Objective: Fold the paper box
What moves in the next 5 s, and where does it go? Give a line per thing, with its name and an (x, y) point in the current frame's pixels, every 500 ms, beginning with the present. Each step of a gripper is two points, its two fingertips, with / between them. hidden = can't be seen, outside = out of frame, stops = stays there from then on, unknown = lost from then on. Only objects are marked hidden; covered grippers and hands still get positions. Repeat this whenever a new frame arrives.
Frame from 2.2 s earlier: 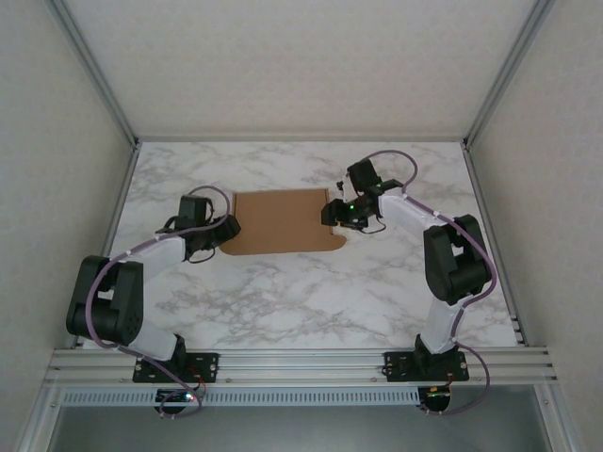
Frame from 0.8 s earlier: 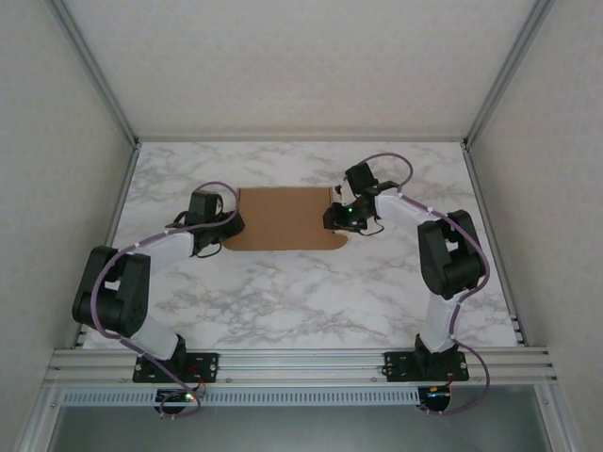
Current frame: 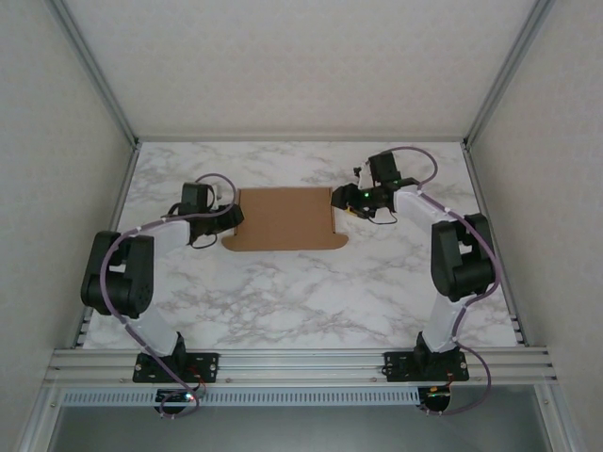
brown cardboard box: (285, 219) (277, 216) (274, 213) (274, 213) (272, 212) (272, 210) (272, 205) (278, 204) (279, 206) stops
robot's left gripper: (228, 220)/(239, 215) (226, 210)/(231, 207) (224, 208)/(228, 206) (225, 207)/(227, 205) (223, 207)/(225, 205) (222, 207)/(224, 205) (217, 212)/(223, 205) (211, 200)/(221, 194) (259, 219)/(267, 211) (262, 229)/(269, 219) (266, 221)/(273, 213)
robot's right gripper: (332, 204)/(344, 209) (331, 207)/(344, 214) (320, 207)/(334, 218) (309, 204)/(322, 217) (308, 204)/(322, 217) (306, 206)/(320, 219) (299, 203)/(306, 213) (306, 202)/(313, 212) stops

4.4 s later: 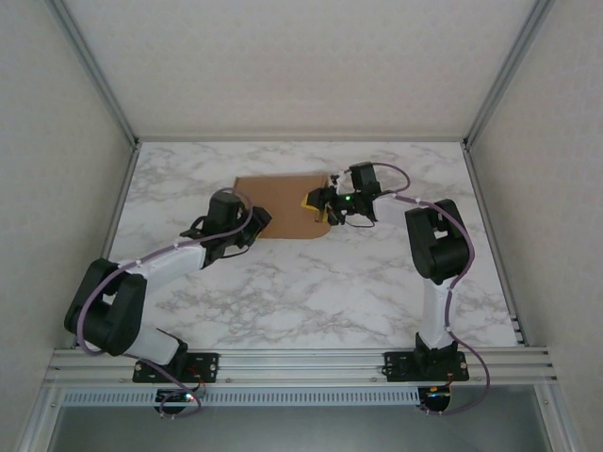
brown cardboard box: (276, 207) (276, 209) (277, 210) (277, 211) (278, 210) (279, 209) (279, 206) (277, 202) (274, 203) (266, 202) (271, 233)
robot's left gripper: (261, 227)/(268, 218) (265, 223)/(272, 214) (258, 218)/(270, 210) (260, 206)/(275, 214) (270, 227)/(281, 240) (269, 220)/(281, 234) (272, 218)/(282, 234) (264, 208)/(276, 225) (263, 209)/(272, 222) (257, 207)/(265, 221) (267, 231)/(271, 247)
robot's right gripper: (304, 206)/(311, 216) (304, 206)/(311, 215) (304, 205)/(312, 214) (304, 211)/(312, 221) (305, 211)/(312, 222) (304, 210)/(311, 221) (304, 207)/(311, 219) (302, 202)/(308, 215) (301, 201)/(307, 217) (323, 195)/(333, 217) (344, 179)/(351, 186)

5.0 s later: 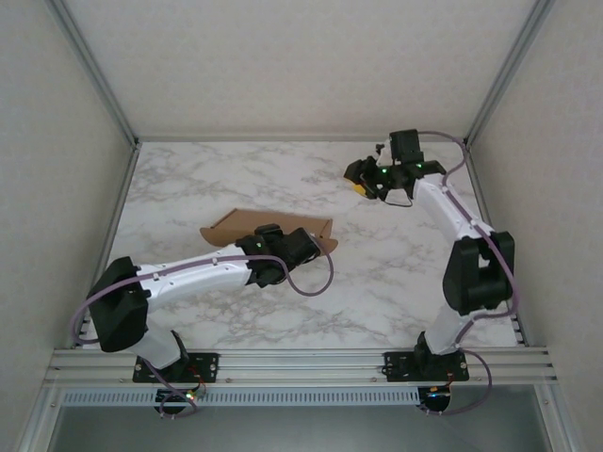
brown cardboard box: (271, 233) (273, 237) (276, 241) (281, 238) (283, 235) (283, 233) (284, 231) (284, 231) (284, 230) (285, 230) (287, 218)
robot's left gripper: (267, 231)/(271, 247) (273, 233)/(276, 250) (276, 237)/(279, 256) (281, 223)/(286, 245) (283, 211)/(291, 234) (280, 198)/(295, 221) (210, 152)/(241, 158) (179, 164)/(201, 154) (197, 166)/(215, 155) (200, 170)/(217, 159) (207, 173)/(222, 162)
robot's right gripper: (344, 179)/(352, 186) (299, 220)/(299, 220) (293, 231)/(294, 231) (291, 236)/(292, 236) (293, 229)/(299, 232) (292, 221)/(300, 224) (304, 195)/(311, 196) (330, 195)/(342, 191) (336, 217)/(350, 204) (341, 217)/(343, 215) (340, 218)/(340, 218)

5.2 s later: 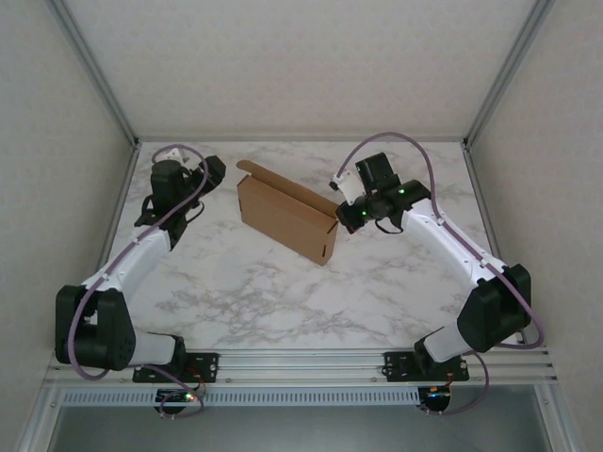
brown cardboard box: (288, 213) (288, 214) (287, 215) (282, 214) (278, 213) (273, 217) (266, 232) (270, 235) stops
robot's left gripper: (202, 173)/(218, 161) (186, 172)/(203, 158) (195, 176)/(207, 161) (214, 184)/(225, 170) (173, 145)/(196, 137) (188, 156)/(208, 156) (204, 109)/(220, 105) (251, 158)/(265, 154) (258, 189)/(270, 184) (254, 208)/(264, 204) (254, 208)/(263, 204)
robot's right gripper: (340, 215)/(341, 215) (338, 221)/(344, 215) (340, 226)/(342, 225) (339, 226)/(340, 225) (339, 218)/(339, 218) (332, 211)/(332, 211) (328, 216)/(328, 216) (331, 225)/(331, 225) (329, 227)/(329, 226) (327, 241)/(331, 228) (306, 230)/(315, 205)

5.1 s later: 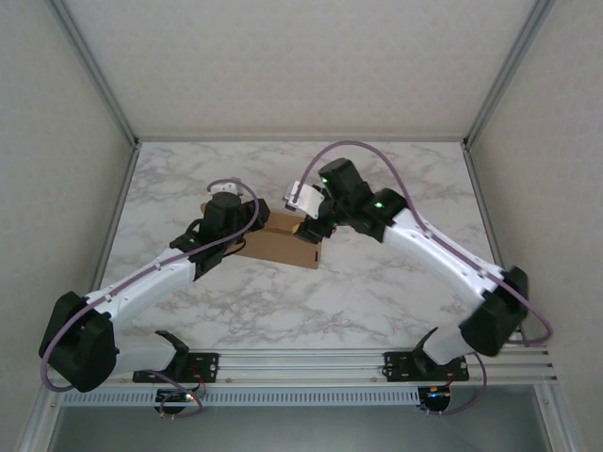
brown cardboard box: (269, 238) (269, 237) (266, 238) stops
robot's left gripper: (254, 208)/(263, 204) (253, 208)/(262, 205) (251, 210)/(260, 207) (250, 212)/(259, 209) (249, 214)/(257, 210) (248, 214)/(257, 210) (248, 213)/(256, 210) (247, 214)/(256, 210) (246, 214)/(255, 210) (242, 212)/(250, 208) (242, 213)/(250, 208)
robot's right gripper: (296, 229)/(305, 205) (286, 237)/(293, 217) (285, 234)/(290, 214) (285, 236)/(288, 215) (272, 232)/(277, 205) (273, 234)/(276, 222) (289, 216)/(295, 206) (331, 223)/(331, 223) (325, 235)/(325, 235) (312, 232)/(312, 232) (321, 218)/(333, 220)

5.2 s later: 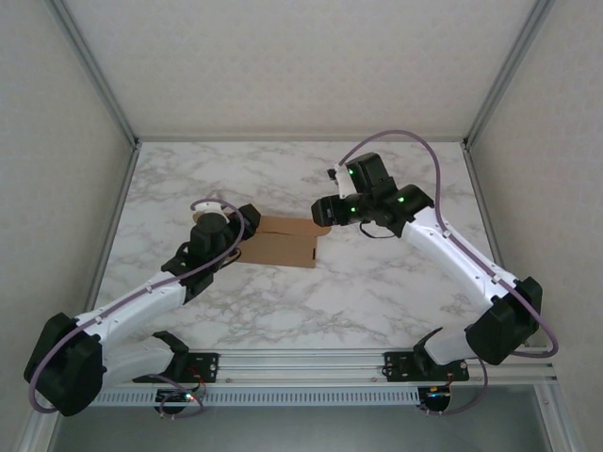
brown cardboard box: (264, 240) (271, 242) (279, 244) (283, 245) (281, 244) (281, 244) (282, 244) (283, 241) (284, 238) stops
robot's left gripper: (247, 213)/(254, 208) (268, 216)/(275, 211) (269, 218)/(276, 214) (256, 225)/(265, 219) (212, 214)/(223, 207) (215, 227)/(224, 219) (220, 228)/(227, 219) (201, 219)/(215, 208) (187, 211)/(207, 202) (186, 202)/(207, 197) (192, 192)/(214, 197)
robot's right gripper: (315, 213)/(334, 209) (293, 235)/(304, 212) (287, 245)/(292, 226) (284, 243)/(286, 231) (285, 242)/(287, 230) (285, 242)/(287, 230) (286, 242)/(288, 230) (288, 241)/(293, 221) (294, 218)/(304, 195) (314, 212)/(323, 197) (341, 227)/(350, 216)

